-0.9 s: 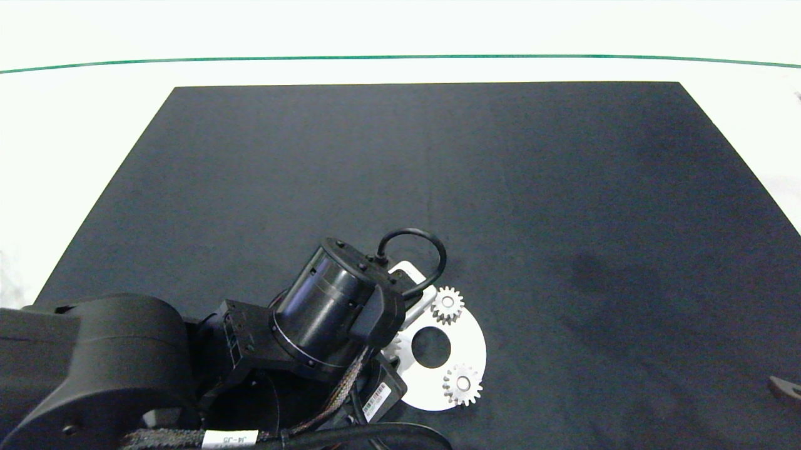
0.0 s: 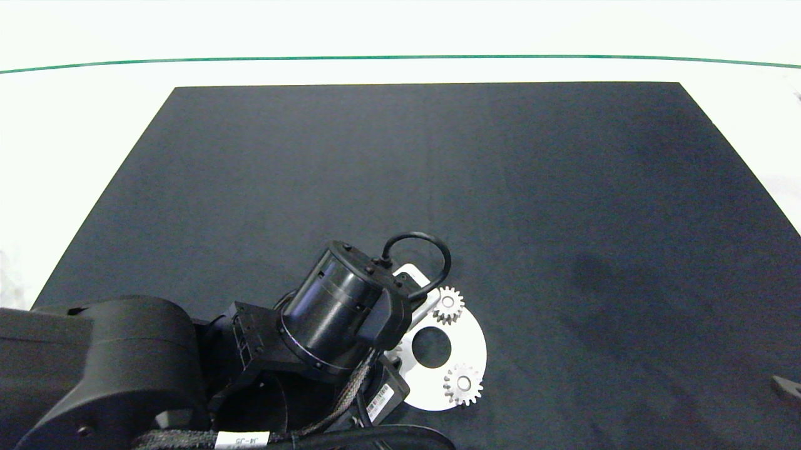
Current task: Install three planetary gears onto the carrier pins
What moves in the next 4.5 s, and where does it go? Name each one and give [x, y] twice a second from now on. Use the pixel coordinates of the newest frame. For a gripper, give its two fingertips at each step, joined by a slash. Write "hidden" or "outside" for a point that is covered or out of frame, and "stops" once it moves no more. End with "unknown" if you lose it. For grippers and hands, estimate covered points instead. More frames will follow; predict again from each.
left gripper: [399, 359]/[374, 337] [402, 356]/[377, 336] [404, 354]/[379, 334] [397, 357]/[373, 335] [397, 356]/[373, 335] [399, 358]/[373, 335] [402, 364]/[362, 330] [405, 370]/[351, 325] [253, 318]/[160, 279] outside

